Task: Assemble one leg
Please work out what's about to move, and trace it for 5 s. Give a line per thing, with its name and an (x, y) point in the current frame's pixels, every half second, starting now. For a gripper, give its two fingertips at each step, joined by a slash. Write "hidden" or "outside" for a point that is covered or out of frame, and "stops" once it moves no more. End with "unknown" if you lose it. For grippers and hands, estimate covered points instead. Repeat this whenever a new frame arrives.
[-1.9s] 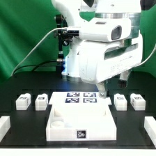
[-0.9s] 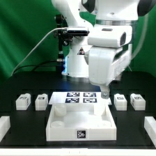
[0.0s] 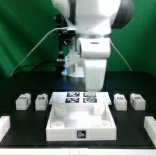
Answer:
white square tabletop: (81, 122) (81, 122) (81, 123) (80, 123) (88, 126) (107, 132) (117, 135) stops
robot gripper: (92, 102)/(93, 94) (83, 111)/(83, 101) (79, 113)/(79, 106) (79, 110)/(79, 108) (85, 112)/(85, 109) (101, 118)/(100, 116) (111, 122)/(111, 119) (112, 125)/(110, 117) (112, 127)/(110, 116) (112, 128)/(110, 116) (115, 115)/(119, 104)

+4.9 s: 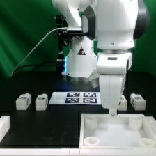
white table leg with tags: (138, 102) (138, 102) (138, 102) (138, 102) (138, 102) (138, 102) (138, 102) (139, 102) (140, 101) (140, 91) (138, 77)
robot gripper: (113, 116)/(114, 106) (123, 108)/(141, 99) (129, 103)/(152, 99) (129, 102)/(152, 99) (129, 102)/(152, 98) (129, 102)/(151, 99) (130, 105)/(150, 102) (133, 105)/(148, 103) (135, 104)/(147, 102) (136, 94)/(148, 92) (132, 73)/(146, 70)

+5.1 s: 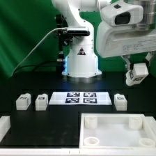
white table leg with tags: (137, 74) (136, 78) (129, 85) (137, 99) (145, 114) (148, 121) (149, 125) (149, 128) (147, 127) (146, 127) (148, 127)
robot gripper: (130, 69)/(146, 66) (125, 68)/(144, 63) (119, 73)/(139, 69) (125, 86)/(146, 82) (133, 102)/(154, 97) (136, 110)/(155, 105) (138, 114)/(155, 110) (138, 118)/(155, 114) (133, 120)/(155, 114) (130, 121)/(155, 114) (134, 115)/(155, 108)

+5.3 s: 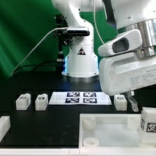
white square tabletop: (117, 135) (117, 135) (117, 135) (115, 135) (113, 134) (109, 133) (107, 132) (107, 132) (107, 132) (107, 131) (112, 132)
white table leg with tags: (150, 127) (147, 127) (147, 127) (144, 126) (140, 125) (136, 123) (136, 122) (136, 123) (135, 123) (135, 123) (139, 125)
robot gripper: (137, 111)/(155, 103) (128, 115)/(155, 104) (125, 120)/(155, 110) (129, 121)/(153, 114) (134, 122)/(149, 117) (137, 121)/(146, 118) (135, 120)/(149, 117) (121, 125)/(152, 117) (118, 127)/(151, 118) (121, 126)/(147, 119) (127, 125)/(150, 123)

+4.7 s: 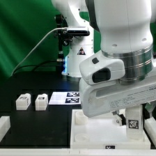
white square tabletop: (107, 131) (115, 133) (118, 135) stops
white table leg with tags: (135, 123) (143, 126) (149, 127) (149, 127) (149, 127) (148, 128) (147, 128) (148, 128) (149, 128) stops
robot gripper: (123, 125)/(145, 120) (129, 124)/(153, 125) (139, 121)/(155, 128) (137, 121)/(155, 124) (135, 121)/(155, 120) (135, 122)/(155, 119) (139, 125)/(155, 121) (138, 123)/(155, 124) (139, 121)/(155, 128) (140, 119)/(155, 129) (135, 120)/(155, 127)

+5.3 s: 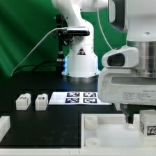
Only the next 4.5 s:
robot gripper: (130, 124)/(155, 125) (138, 125)/(155, 124) (139, 125)/(155, 125) (137, 125)/(155, 126) (136, 124)/(155, 127) (129, 123)/(155, 128) (132, 124)/(155, 127) (137, 124)/(155, 128) (139, 122)/(153, 130) (141, 120)/(153, 133)

